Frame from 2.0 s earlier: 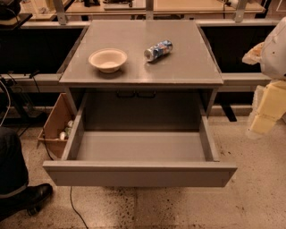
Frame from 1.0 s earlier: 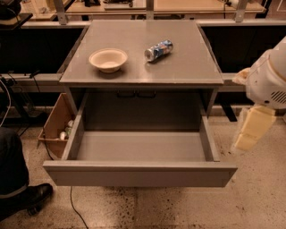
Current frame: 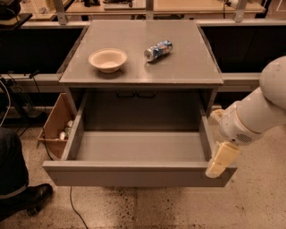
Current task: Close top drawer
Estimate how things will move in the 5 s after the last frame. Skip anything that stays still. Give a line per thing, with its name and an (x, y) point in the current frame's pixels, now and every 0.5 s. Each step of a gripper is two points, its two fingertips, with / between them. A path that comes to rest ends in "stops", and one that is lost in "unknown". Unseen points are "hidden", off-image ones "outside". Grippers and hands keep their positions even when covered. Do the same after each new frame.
gray top drawer: (140, 140) (140, 140) (140, 140) (140, 137) (141, 130) (141, 123) stops
robot gripper with yellow fingers: (210, 175)/(211, 114) (194, 182)/(196, 126) (180, 178)/(182, 131) (168, 170)/(169, 133) (163, 157)/(164, 132) (157, 145)/(158, 131) (149, 141)/(150, 123) (150, 136)/(150, 98) (155, 135)/(153, 94) (165, 136)/(164, 117) (168, 134)/(168, 126)

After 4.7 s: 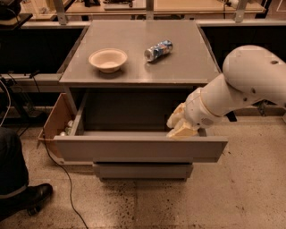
gray top drawer: (141, 124) (141, 124) (141, 124) (141, 124) (141, 124) (141, 123) (141, 123) (141, 121) (141, 119) (141, 117) (141, 114)
robot gripper with yellow fingers: (168, 136)/(168, 124) (168, 133)/(168, 127) (169, 135)/(169, 132) (170, 139)/(171, 136) (171, 142)/(172, 139) (171, 143)/(172, 140) (170, 142)/(171, 140) (169, 141)/(170, 138) (165, 136)/(166, 133) (163, 132)/(164, 129) (161, 128)/(162, 125)

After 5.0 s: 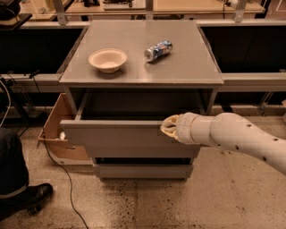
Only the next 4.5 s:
gray top drawer: (141, 114) (141, 112) (141, 110) (141, 109) (141, 108) (141, 107) (141, 105) (141, 103) stops
robot gripper with yellow fingers: (161, 128)/(162, 125) (158, 126)/(159, 123) (153, 123)/(154, 120) (154, 124)/(155, 121) (152, 124)/(153, 121) (149, 125)/(149, 121) (145, 123)/(145, 120) (140, 119)/(141, 117) (142, 119)/(143, 116) (149, 121)/(149, 118)

